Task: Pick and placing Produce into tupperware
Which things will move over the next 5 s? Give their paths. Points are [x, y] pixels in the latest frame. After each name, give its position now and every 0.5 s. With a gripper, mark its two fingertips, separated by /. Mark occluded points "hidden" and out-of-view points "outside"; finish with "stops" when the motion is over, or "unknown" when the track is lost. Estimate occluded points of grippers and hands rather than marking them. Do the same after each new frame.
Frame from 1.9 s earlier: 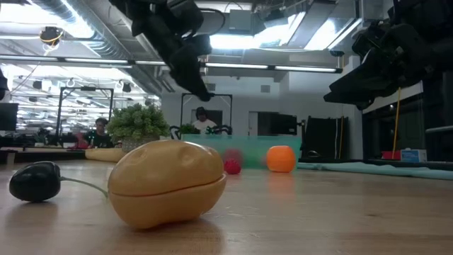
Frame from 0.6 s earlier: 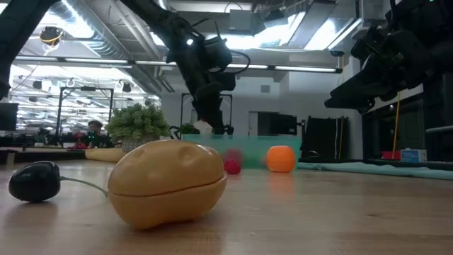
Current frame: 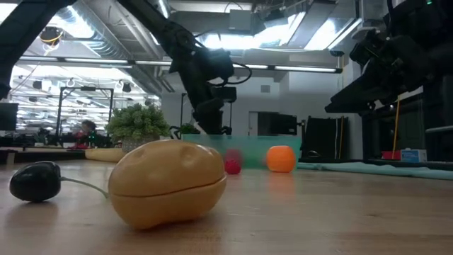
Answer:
orange toy fruit: [280, 159] [280, 159] [280, 159] [280, 159] [280, 159] [280, 159] [280, 159] [280, 159] [279, 159] [272, 159] [261, 159]
robot's left gripper: [220, 144]/[221, 144] [219, 147]/[219, 148] [215, 133]/[216, 134] [209, 69]/[208, 68] [165, 38]/[162, 34] [143, 41]/[138, 36] [135, 46]/[129, 40] [135, 47]/[127, 40] [134, 52]/[125, 45] [133, 56]/[125, 49] [133, 57]/[124, 50]
robot's right gripper: [330, 101]/[325, 110] [330, 103]/[324, 111] [330, 103]/[324, 111] [329, 100]/[323, 109] [329, 100]/[323, 109] [326, 93]/[320, 102] [331, 98]/[322, 108] [324, 119]/[314, 131] [306, 149]/[303, 154] [282, 162]/[286, 164] [262, 159]/[272, 160]

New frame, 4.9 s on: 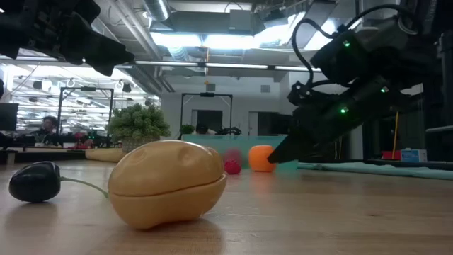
orange toy fruit: [263, 159] [255, 159] [252, 159] [252, 159] [252, 159] [260, 140] [268, 121] [279, 101] [300, 75] [317, 54] [319, 48]
robot's right gripper: [267, 160]/[275, 161] [247, 170]/[260, 168] [237, 166]/[251, 165] [237, 165]/[250, 165] [237, 164]/[250, 165] [236, 161]/[248, 163] [237, 138]/[248, 143] [269, 103]/[277, 110] [293, 60]/[296, 73] [307, 52]/[308, 65] [311, 46]/[312, 58]

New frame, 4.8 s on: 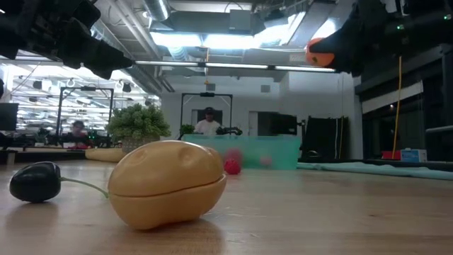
orange toy fruit: [321, 52] [316, 41] [309, 37] [298, 58] [286, 69] [278, 78] [273, 87] [268, 99] [266, 127] [267, 142] [270, 146]
robot's right gripper: [310, 50]/[311, 62] [307, 34]/[308, 46] [302, 35]/[302, 47] [290, 59]/[292, 68] [281, 74]/[284, 82] [270, 89]/[275, 94] [266, 91]/[273, 97] [260, 100]/[266, 106] [259, 131]/[265, 135] [261, 146]/[267, 149] [261, 149]/[268, 152]

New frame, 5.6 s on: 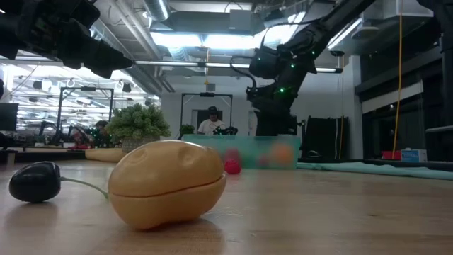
robot's left gripper: [131, 63]/[122, 58] [131, 63]/[122, 58] [131, 63]/[122, 58] [131, 63]/[122, 57] [131, 63]/[122, 57] [132, 58]/[124, 51] [124, 38]/[111, 29] [115, 21]/[99, 9] [131, 30]/[117, 18] [129, 45]/[116, 34] [139, 62]/[130, 55]
robot's right gripper: [255, 142]/[263, 143] [241, 123]/[251, 126] [240, 112]/[248, 117] [272, 82]/[276, 91] [304, 76]/[302, 87] [308, 74]/[306, 86] [308, 77]/[306, 89] [308, 81]/[307, 93] stops

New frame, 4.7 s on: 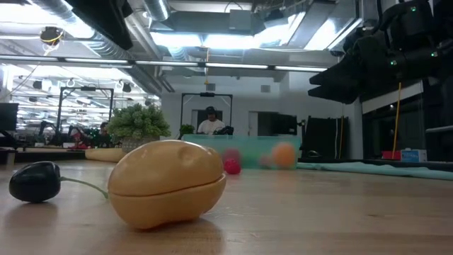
thin yellow toy produce: hidden hidden hidden hidden hidden hidden hidden hidden [150, 111] [148, 87] [149, 73]
robot's left gripper: [128, 46]/[118, 35] [144, 95]/[135, 94] [160, 137]/[152, 138] [151, 153]/[144, 154] [148, 184]/[141, 184] [149, 190]/[143, 190] [153, 189]/[152, 189] [151, 167]/[151, 167] [145, 115]/[144, 115] [137, 88]/[137, 88] [149, 72]/[149, 72]

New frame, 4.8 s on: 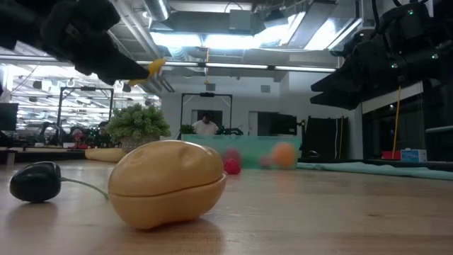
thin yellow toy produce: [147, 72] [153, 74] [158, 76] [161, 78] [168, 74] [192, 86] [217, 98] [220, 104] [218, 110] [220, 133] hidden
robot's left gripper: [148, 75]/[148, 75] [152, 71]/[152, 71] [159, 79]/[159, 79] [161, 83]/[161, 83] [170, 77]/[170, 77] [210, 89]/[210, 89] [223, 99]/[223, 99] [215, 111]/[215, 111] [215, 108]/[215, 108] [219, 137]/[219, 137] [221, 139]/[222, 138]

